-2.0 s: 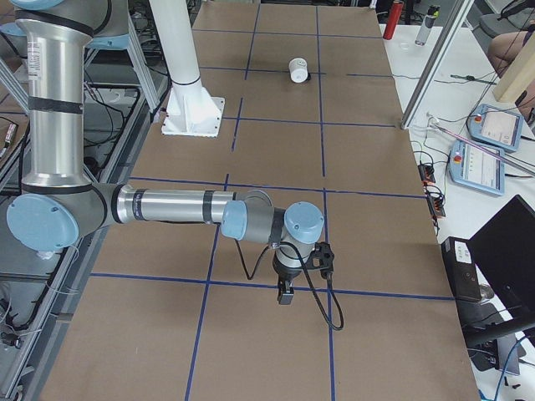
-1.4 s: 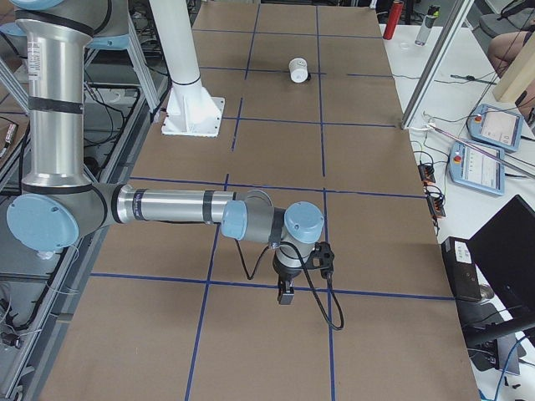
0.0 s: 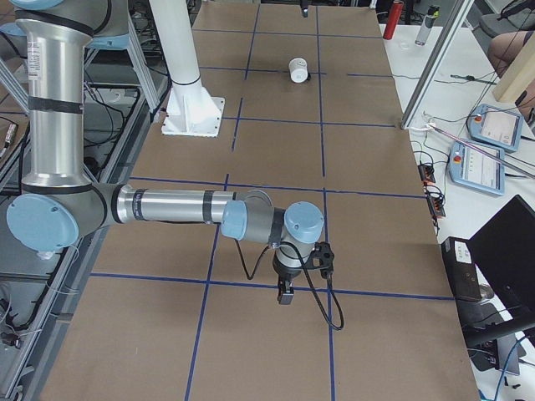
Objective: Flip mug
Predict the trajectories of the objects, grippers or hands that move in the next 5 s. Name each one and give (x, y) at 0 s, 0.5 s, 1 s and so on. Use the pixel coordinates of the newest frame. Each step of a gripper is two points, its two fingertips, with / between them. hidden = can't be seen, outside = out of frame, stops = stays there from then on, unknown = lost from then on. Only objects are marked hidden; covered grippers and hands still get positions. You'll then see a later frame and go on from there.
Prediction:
white mug with black handle: (298, 70) (298, 70) (298, 70) (298, 70) (298, 70) (298, 70) (298, 70) (299, 70) (302, 68) (307, 55) (314, 37)
robot's left gripper: (300, 20)/(302, 21) (301, 38)/(306, 35) (303, 50)/(308, 43) (296, 58)/(301, 49) (289, 68)/(293, 59) (289, 71)/(292, 62) (294, 69)/(297, 60) (297, 71)/(300, 63) (300, 70)/(301, 67) (306, 57)/(306, 56) (312, 36)/(313, 36)

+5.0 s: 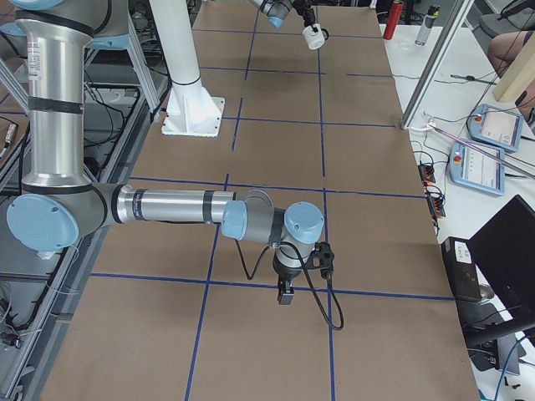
white mug with black handle: (314, 37) (314, 21) (318, 30) (320, 44) (311, 71) (302, 99) (298, 108) (296, 113) stops
robot's left gripper: (312, 36)/(313, 36) (312, 22)/(312, 22) (310, 27)/(311, 27) (320, 48)/(321, 49) (309, 82)/(309, 83) (301, 107)/(301, 108) (297, 118)/(297, 119) (294, 122)/(294, 123) (293, 121)/(294, 123) (296, 110)/(300, 122) (306, 81)/(310, 93)

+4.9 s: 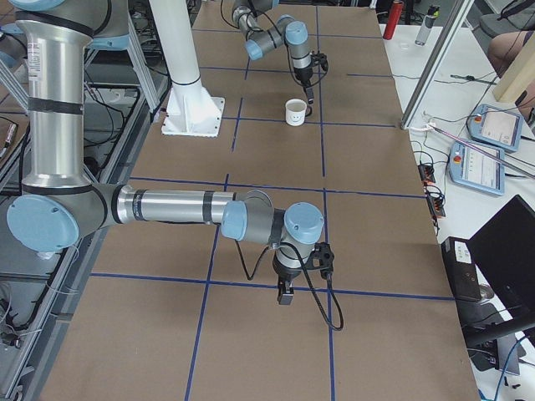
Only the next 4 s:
robot's left gripper: (304, 92)/(308, 103) (312, 54)/(314, 64) (319, 17)/(318, 28) outside/(312, 0) outside outside stops

